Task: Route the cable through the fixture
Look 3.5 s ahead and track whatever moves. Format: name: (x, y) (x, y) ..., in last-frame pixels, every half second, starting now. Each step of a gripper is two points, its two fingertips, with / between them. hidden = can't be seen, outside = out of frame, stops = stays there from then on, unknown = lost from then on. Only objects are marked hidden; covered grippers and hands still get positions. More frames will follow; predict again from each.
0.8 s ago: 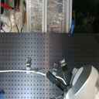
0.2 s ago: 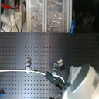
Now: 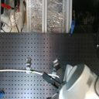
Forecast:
white cable: (41, 74) (42, 75) (43, 75) (43, 75) (44, 75) (44, 73) (44, 72) (44, 70)
robot's right gripper: (63, 81)/(63, 80) (60, 76)/(61, 75) (58, 72)/(58, 71) (55, 70)/(55, 69) (54, 69)/(54, 68) (52, 69)/(52, 68) (49, 69)/(49, 68) (49, 68)/(50, 67)

